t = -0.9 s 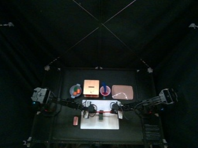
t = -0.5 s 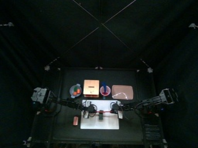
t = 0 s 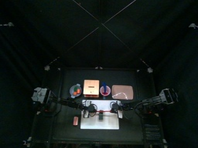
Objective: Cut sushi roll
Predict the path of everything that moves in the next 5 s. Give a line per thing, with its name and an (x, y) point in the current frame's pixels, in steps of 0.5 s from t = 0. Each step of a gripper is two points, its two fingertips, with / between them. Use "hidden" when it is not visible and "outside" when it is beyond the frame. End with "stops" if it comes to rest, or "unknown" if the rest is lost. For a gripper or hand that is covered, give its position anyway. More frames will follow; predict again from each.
red plastic knife: (105, 112) (104, 112) (104, 109) (104, 110) (105, 114) (105, 114) (104, 114) (104, 114) (105, 114) (105, 116) (105, 117)
dark green sushi slice: (101, 112) (101, 111) (101, 108) stops
robot's left gripper: (96, 110)/(96, 113) (96, 111)/(95, 113) (95, 108)/(95, 110) (95, 110)/(95, 112) (95, 114)/(95, 116) (96, 112)/(95, 114) (96, 112)/(95, 114) (96, 112)/(95, 114) (95, 114)/(95, 116) (96, 116)/(95, 118) (95, 117)/(95, 119)
robot's right gripper: (111, 113)/(111, 112) (111, 113)/(111, 113) (111, 111)/(110, 110) (111, 111)/(111, 111) (112, 116)/(112, 115) (112, 116)/(112, 115) (112, 116)/(112, 115) (112, 116)/(112, 115) (112, 117)/(112, 116) (113, 118)/(113, 118) (113, 120)/(113, 119)

